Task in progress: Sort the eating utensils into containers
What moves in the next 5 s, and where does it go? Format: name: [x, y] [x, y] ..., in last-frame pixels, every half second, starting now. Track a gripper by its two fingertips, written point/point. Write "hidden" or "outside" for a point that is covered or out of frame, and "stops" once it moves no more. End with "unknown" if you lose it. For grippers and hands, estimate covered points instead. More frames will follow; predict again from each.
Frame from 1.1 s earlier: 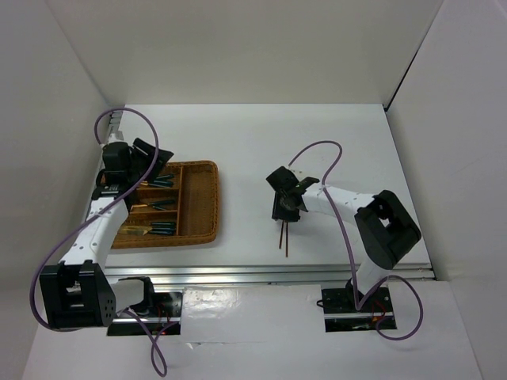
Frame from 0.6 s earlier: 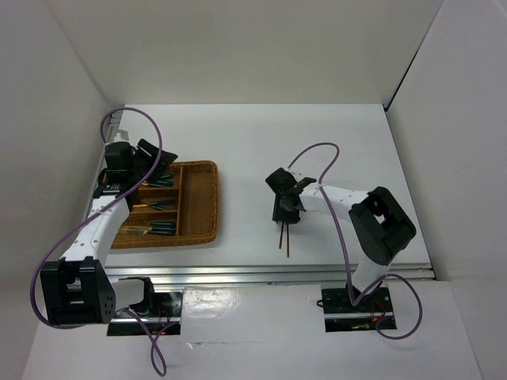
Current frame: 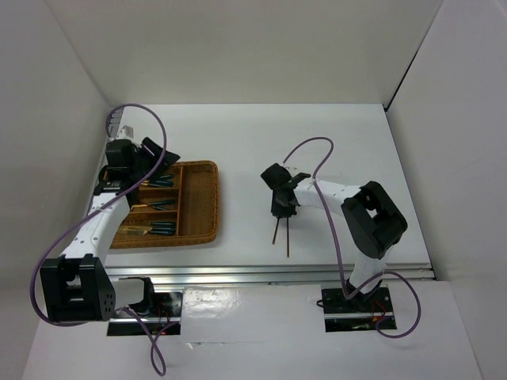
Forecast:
copper chopstick: [279, 213] [273, 198] [266, 182] [262, 177] [258, 178] [249, 177] [219, 177] [198, 195] [195, 204] [190, 205] [190, 205]
robot's left gripper: [170, 165]/[179, 156] [204, 176]/[212, 172] [244, 208]/[252, 208] [260, 204]/[268, 204] [263, 197]/[265, 197] [250, 200]/[251, 200] [217, 191]/[219, 191] [199, 216]/[201, 215] [193, 221]/[201, 219] [200, 201]/[209, 199] [203, 201]/[212, 199]
robot's right gripper: [279, 215]/[281, 216] [273, 202]/[273, 202] [265, 182]/[265, 182] [262, 178]/[262, 178] [261, 177]/[261, 177] [261, 174]/[267, 175] [281, 183]/[288, 184] [285, 198]/[291, 199] [285, 209]/[292, 210] [288, 217]/[296, 219] [287, 218]/[294, 220]

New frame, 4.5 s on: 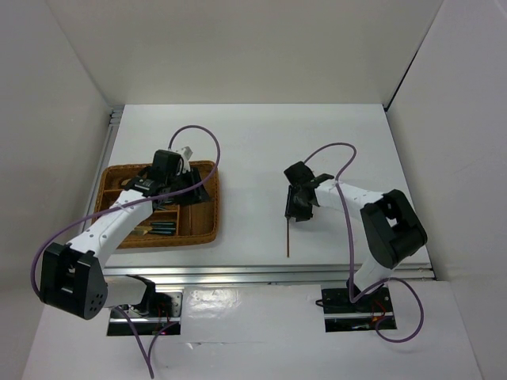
copper chopstick: [288, 226] [288, 226] [286, 224] [280, 216] [275, 206] [269, 203] [265, 201] [257, 200] [226, 185] [201, 188] [203, 197]
robot's left gripper: [201, 201]/[210, 198] [203, 201]/[212, 199] [210, 200]/[219, 199] [236, 213]/[243, 213] [258, 216]/[264, 216] [267, 215]/[273, 214] [270, 213]/[270, 212] [268, 212]/[268, 212] [238, 194]/[238, 194] [203, 200]/[204, 200] [202, 207]/[204, 206]
robot's right gripper: [288, 218]/[296, 219] [287, 218]/[294, 220] [286, 215]/[288, 215] [284, 209]/[284, 209] [276, 196]/[276, 196] [270, 194]/[270, 194] [267, 192]/[267, 192] [265, 190]/[274, 192] [266, 180]/[289, 185] [265, 186]/[289, 190] [264, 188]/[287, 192]

